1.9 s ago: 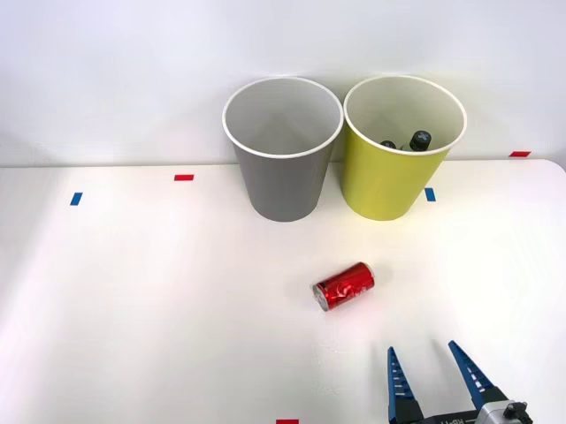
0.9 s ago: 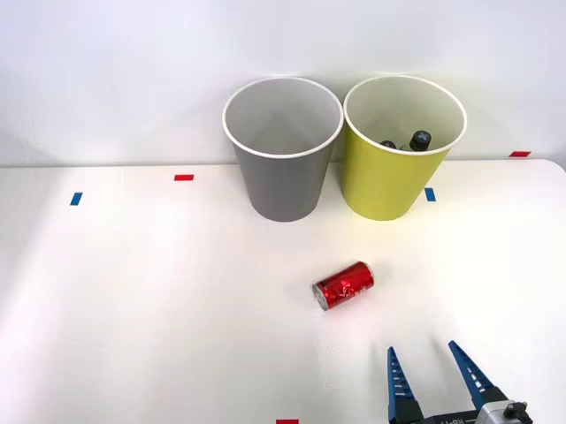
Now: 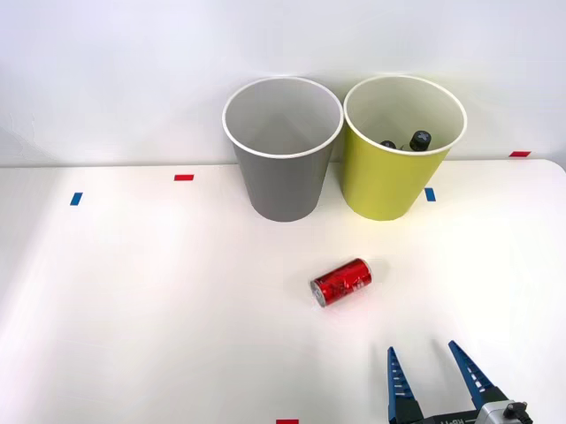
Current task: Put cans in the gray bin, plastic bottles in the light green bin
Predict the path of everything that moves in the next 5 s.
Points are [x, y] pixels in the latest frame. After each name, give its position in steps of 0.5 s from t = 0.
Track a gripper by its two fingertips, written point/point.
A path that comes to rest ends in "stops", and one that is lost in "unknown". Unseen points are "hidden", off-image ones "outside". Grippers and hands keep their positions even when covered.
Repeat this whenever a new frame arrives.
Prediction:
robot's right gripper: [394, 351]/[450, 345] [403, 344]/[457, 340] [398, 313]/[453, 311] [405, 308]/[461, 322] [371, 283]/[417, 318] [358, 279]/[399, 319] [346, 270]/[379, 317] [335, 259]/[366, 304] [338, 257]/[367, 300] [337, 260]/[367, 302] [335, 262]/[366, 303]

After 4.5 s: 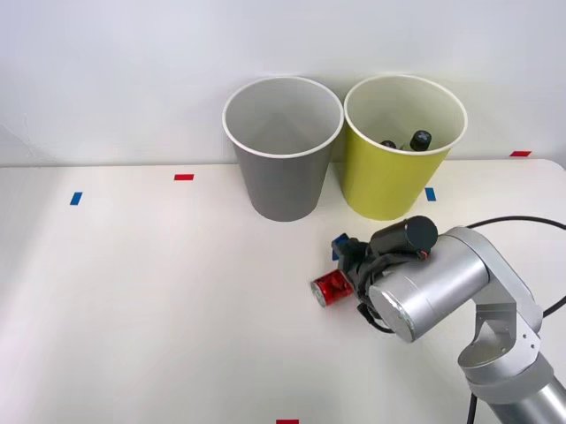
red soda can: [341, 283] [341, 283] [341, 283] [347, 287] [354, 284] [350, 261] [328, 199] [297, 110] [282, 78] [280, 96] [279, 111]
robot's right gripper: [338, 259]/[367, 301] [335, 262]/[367, 303] [336, 260]/[367, 300] [348, 273]/[358, 284] [358, 277]/[358, 278] [356, 256]/[356, 256] [331, 194]/[331, 194] [293, 75]/[294, 75] [269, 42]/[270, 42] [277, 37]/[278, 37] [252, 38]/[296, 33]

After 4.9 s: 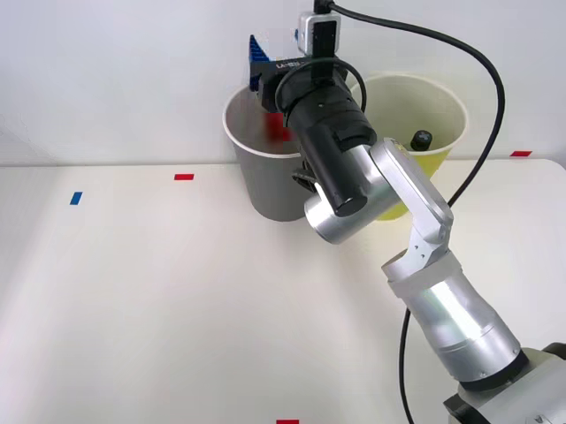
robot's right gripper: [257, 38]/[294, 34] [239, 38]/[302, 30] [275, 60]/[338, 53] [352, 147]/[415, 144] [402, 212]/[467, 208] [429, 245]/[495, 244] [424, 276]/[493, 269] [395, 311]/[463, 296] [398, 333]/[468, 317] [396, 355]/[467, 344] [390, 362]/[459, 350]

